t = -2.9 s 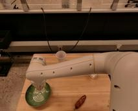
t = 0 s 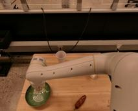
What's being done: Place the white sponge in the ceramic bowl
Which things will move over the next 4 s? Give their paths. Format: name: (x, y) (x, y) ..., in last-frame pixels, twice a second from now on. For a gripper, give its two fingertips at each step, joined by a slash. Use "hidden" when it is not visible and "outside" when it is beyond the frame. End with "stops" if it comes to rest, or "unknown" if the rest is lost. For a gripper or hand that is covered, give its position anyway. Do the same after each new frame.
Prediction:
white sponge: (39, 87) (39, 87) (39, 87) (38, 91) (38, 94) (38, 96) (38, 96) stops
robot's right gripper: (40, 88)/(36, 89) (40, 88)/(36, 89) (38, 88)/(37, 89) (38, 92)/(37, 92) (38, 95)/(37, 95) (38, 96)/(37, 96) (42, 97)/(32, 98) (45, 96)/(28, 98) (46, 95)/(29, 97)

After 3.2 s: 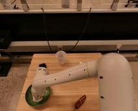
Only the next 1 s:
robot's right gripper: (43, 97)/(30, 98) (45, 96)/(28, 98) (47, 95)/(30, 96)

